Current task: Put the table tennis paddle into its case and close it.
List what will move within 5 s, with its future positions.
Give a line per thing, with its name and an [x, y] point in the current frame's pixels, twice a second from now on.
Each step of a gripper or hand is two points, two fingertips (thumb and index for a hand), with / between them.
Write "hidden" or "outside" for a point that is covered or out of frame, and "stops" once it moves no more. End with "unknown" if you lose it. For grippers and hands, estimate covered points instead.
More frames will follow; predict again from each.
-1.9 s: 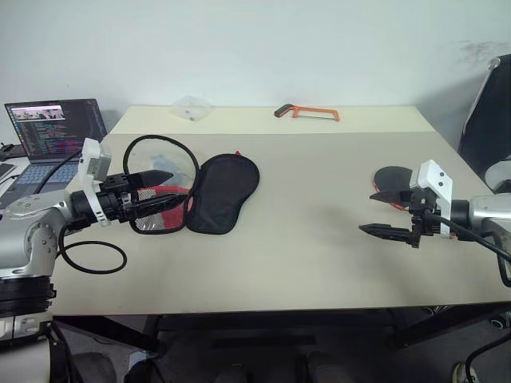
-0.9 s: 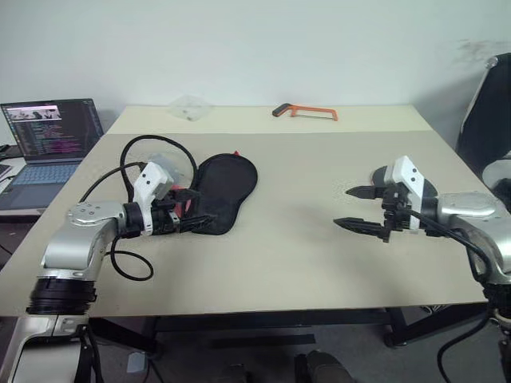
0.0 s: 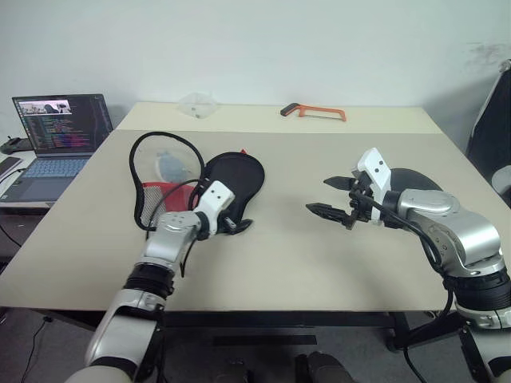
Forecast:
red and black paddle case: [197, 184] [208, 185] [231, 187] [223, 189] [221, 190] [221, 190] [229, 187] [241, 182] [261, 178] [265, 181] [268, 183]
blue and white plush whale keychain: [171, 168] [175, 168] [184, 167] [175, 169] [175, 170] [176, 170] [180, 169] [188, 168] [196, 168] [204, 168] [211, 168]
left gripper: [236, 212]/[253, 221] [255, 215]/[268, 220] [280, 202]/[291, 203] [285, 185]/[295, 186] [248, 184]/[260, 193] [174, 190]/[198, 197] [165, 192]/[189, 196] [193, 197]/[208, 199] [235, 205]/[242, 206] [243, 206]/[251, 207] [251, 207]/[259, 208]
right gripper: [323, 181]/[305, 205] [324, 182]/[307, 206] [325, 182]/[307, 206] [330, 183]/[311, 207] [329, 182]/[310, 207] [320, 188]/[304, 212] [319, 190]/[303, 214] [319, 189]/[303, 214] [319, 188]/[303, 214] [323, 181]/[305, 202] [327, 174]/[306, 191]

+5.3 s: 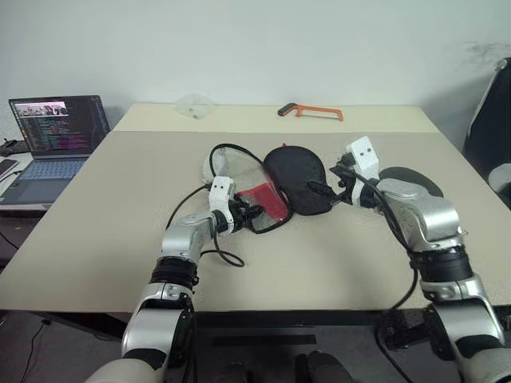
red and black paddle case: [271, 185] [270, 185] [267, 185] [270, 184] [285, 180] [292, 178] stops
table tennis paddle: [420, 198] [417, 197] [415, 195] [415, 195] [415, 195] [415, 195] [415, 195] [415, 195] [415, 195] [416, 196] [408, 189]
blue and white plush whale keychain: [216, 168] [214, 168] [212, 168] [216, 167] [233, 163] [245, 160] stops
left gripper: [255, 207]/[264, 208] [221, 207]/[238, 213] [198, 209]/[221, 219] [202, 211]/[225, 221] [205, 212]/[229, 223] [209, 213]/[233, 223] [211, 211]/[234, 221] [217, 207]/[239, 219] [224, 206]/[245, 219] stops
right gripper: [329, 169]/[307, 184] [323, 178]/[307, 186] [316, 188]/[306, 192] [323, 188]/[317, 191] [333, 186]/[327, 189] [338, 188]/[332, 191] [348, 184]/[336, 189] [397, 177]/[373, 184] [431, 192]/[410, 203] [427, 207]/[413, 216] [416, 204]/[408, 211]
hand on the left: outside outside outside outside outside outside outside outside [53, 236]/[124, 274] [136, 230]/[182, 284] [164, 235]/[192, 290]

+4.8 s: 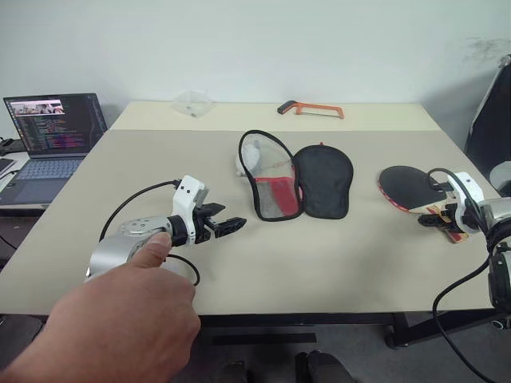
red and black paddle case: [291, 178] [291, 178] [291, 178] [291, 178] [291, 178] [291, 178] [291, 178] [291, 178] [291, 178] [327, 177] [317, 178]
table tennis paddle: [418, 198] [393, 175] [350, 158] [319, 160] [321, 172] [321, 170] [318, 176] [316, 176] [321, 176] [325, 178] [317, 176]
left gripper: [226, 207]/[247, 220] [226, 207]/[247, 220] [226, 208]/[247, 221] [225, 213]/[247, 227] [224, 213]/[246, 227] [224, 213]/[246, 227] [224, 211]/[245, 224] [196, 188]/[217, 203] [242, 192]/[251, 196] [321, 140]/[331, 138] [267, 143]/[275, 148]
right gripper: [426, 212]/[418, 219] [399, 192]/[393, 198] [355, 177]/[349, 181] [322, 178]/[316, 182] [326, 187]/[320, 191] [325, 186]/[319, 191] [327, 165]/[311, 176] [329, 191]/[315, 215] [325, 184]/[306, 212] [350, 140]/[327, 166] [350, 159]/[345, 163]

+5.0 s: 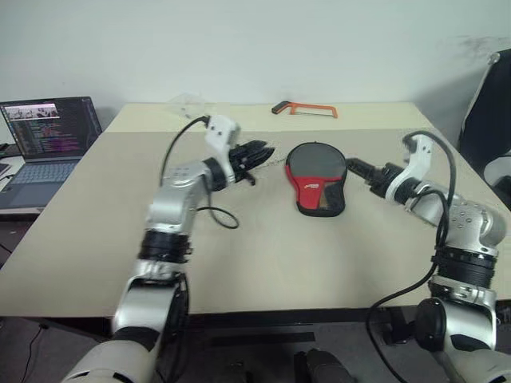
red and black paddle case: [317, 178] [319, 179] [309, 179] [305, 179] [301, 178] [291, 199] [285, 251] [283, 255] [291, 257] stops
table tennis paddle: [317, 176] [319, 177] [309, 176] [306, 176] [302, 176] [292, 196] [284, 247] [282, 250] [291, 252] stops
blue and white plush whale keychain: hidden [246, 160] [236, 162] [234, 163] [233, 163] [229, 163] [240, 179] [245, 183] [255, 181] [259, 181] [261, 181]
left gripper: [267, 143]/[275, 148] [215, 172]/[232, 196] [220, 190]/[236, 217] [223, 192]/[239, 219] [226, 194]/[243, 220] [223, 197]/[239, 223] [224, 195]/[239, 223] [228, 195]/[242, 223] [227, 187]/[244, 212] [238, 167]/[257, 185] [264, 179]/[279, 192]
right gripper: [350, 159]/[345, 163] [345, 191]/[356, 210] [322, 188]/[329, 204] [310, 180]/[315, 197] [306, 190]/[311, 198] [296, 212]/[299, 220] [303, 273]/[305, 279] [299, 282]/[302, 287] [332, 256]/[315, 276] [295, 203]/[277, 227] [279, 218]/[262, 236]

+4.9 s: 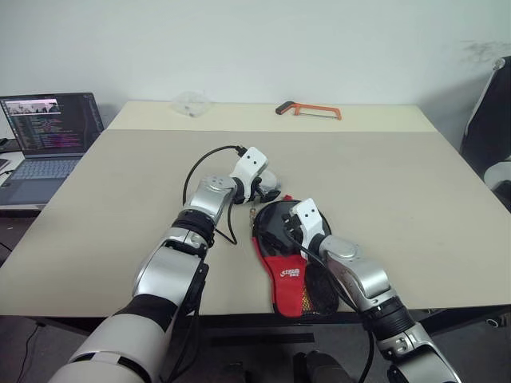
blue and white plush whale keychain: [261, 182] [259, 179] [265, 176] [280, 172] [296, 168] [310, 166] [330, 170] [343, 176] [338, 186] [334, 196] [328, 201]
left gripper: [265, 179]/[281, 191] [261, 182]/[273, 193] [265, 180]/[275, 190] [278, 171]/[288, 179] [291, 162]/[301, 169] [303, 159]/[314, 165] [319, 165]/[331, 170] [330, 169]/[342, 176] [306, 162]/[318, 177] [283, 156]/[295, 179] [262, 169]/[273, 193]
right gripper: [279, 216]/[262, 235] [279, 224]/[264, 240] [280, 228]/[266, 244] [283, 232]/[269, 249] [286, 236]/[273, 254] [289, 238]/[276, 257] [290, 240]/[276, 258] [291, 241]/[276, 259] [293, 244]/[278, 263] [296, 246]/[279, 267] [311, 235]/[295, 261]
hand on the left: outside outside outside outside [17, 199]/[23, 165] [20, 207]/[32, 169] [15, 224]/[41, 177] [2, 238]/[45, 188] outside outside outside

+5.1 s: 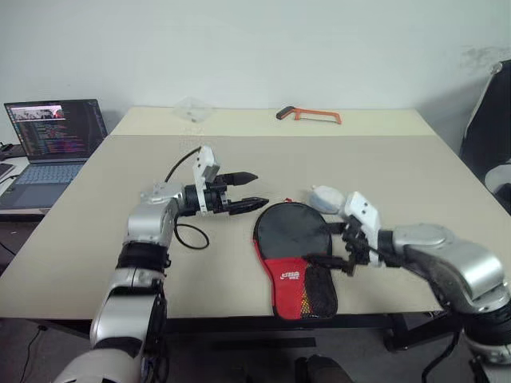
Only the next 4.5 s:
blue and white plush whale keychain: [327, 200] [326, 199] [323, 199] [335, 199] [358, 217] [365, 274] [371, 330] [372, 302] [367, 280] [362, 274]
left gripper: [259, 177]/[269, 200] [281, 223]/[299, 240] [301, 230]/[318, 251] [301, 229]/[318, 250] [302, 229]/[320, 249] [301, 228]/[319, 248] [300, 226]/[318, 247] [298, 225]/[316, 245] [272, 229]/[284, 255] [159, 203]/[164, 231]
right gripper: [318, 228]/[302, 257] [333, 175]/[311, 186] [326, 187]/[306, 196] [334, 191]/[321, 202] [354, 203]/[348, 219] [363, 258]/[361, 282] [372, 313]/[375, 344] [371, 286]/[374, 314] [359, 259]/[366, 298] [431, 243]/[434, 279]

